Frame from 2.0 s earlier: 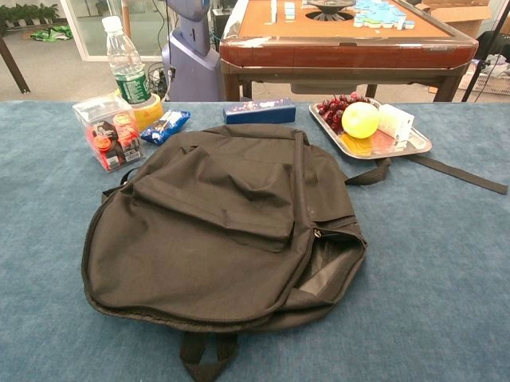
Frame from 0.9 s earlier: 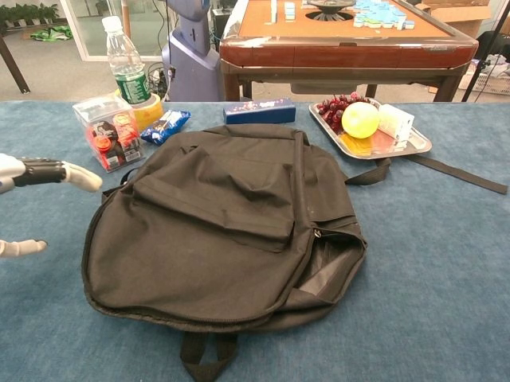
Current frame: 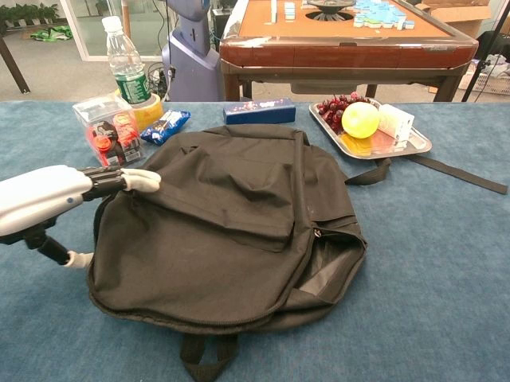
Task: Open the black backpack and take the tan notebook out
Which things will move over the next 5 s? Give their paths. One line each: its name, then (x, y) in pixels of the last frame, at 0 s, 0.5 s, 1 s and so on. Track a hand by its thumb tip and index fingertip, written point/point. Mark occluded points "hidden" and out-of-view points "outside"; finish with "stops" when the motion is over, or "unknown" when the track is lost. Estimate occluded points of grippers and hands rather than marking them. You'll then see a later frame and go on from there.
black backpack: (226, 232) (231, 232) (234, 230) (235, 228) (232, 206) (233, 194) (233, 194) (233, 193) (232, 194) (229, 197) (227, 197)
left robot hand: (98, 259)/(157, 187) (124, 251)/(178, 200) (139, 234)/(161, 231) (149, 178)/(163, 175) (153, 109)/(160, 108) (156, 86)/(161, 87) (158, 80)/(163, 82) (155, 76)/(161, 78) (150, 75)/(157, 77) (145, 77)/(152, 79) (136, 76)/(144, 78)
right robot hand: outside outside outside outside outside (455, 286)/(399, 238) (361, 292)/(298, 236) (321, 282)/(261, 224) (297, 277)/(242, 222) (284, 275)/(233, 227) (265, 265)/(218, 219)

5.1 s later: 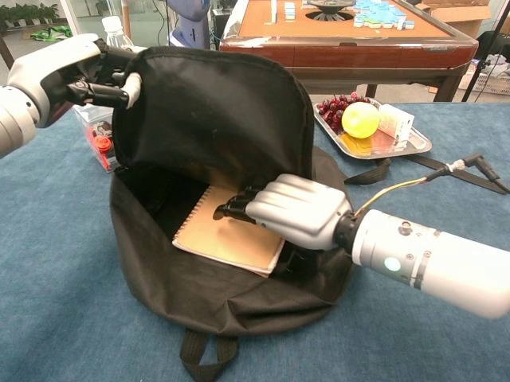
black backpack: (226, 197) (225, 197) (223, 195) (224, 194) (227, 196) (229, 200) (229, 205) (229, 210) stops
tan spiral notebook: (240, 220) (231, 214) (231, 218) (218, 211) (197, 193) (192, 166) (192, 130) (258, 85) (379, 39) (420, 39) (386, 79)
left robot hand: (135, 76)/(143, 78) (130, 75)/(138, 77) (134, 75)/(142, 77) (140, 78)/(147, 80) (141, 86)/(148, 87) (141, 98)/(148, 98) (138, 105)/(145, 104) (137, 104)/(143, 103) (134, 104)/(142, 102) (132, 100)/(139, 99) (128, 96)/(136, 95)
right robot hand: (263, 263)/(216, 217) (241, 243)/(214, 227) (229, 221)/(207, 209) (203, 186)/(181, 168) (195, 142)/(172, 118) (205, 86)/(179, 57) (224, 28)/(203, 0) outside outside outside outside

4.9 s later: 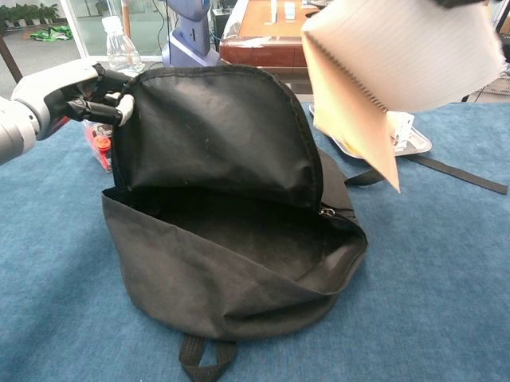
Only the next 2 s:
black backpack: (226, 208) (226, 208) (223, 213) (223, 221) (222, 228)
tan spiral notebook: (390, 72) (359, 123) (346, 161) (339, 198) (337, 217)
left robot hand: (128, 96)/(136, 95) (124, 95)/(133, 94) (123, 94)/(132, 93) (119, 105)/(137, 93) (76, 124)/(96, 81)
right robot hand: outside (343, 56)/(328, 38) (357, 86)/(314, 22) (411, 67)/(382, 6) outside

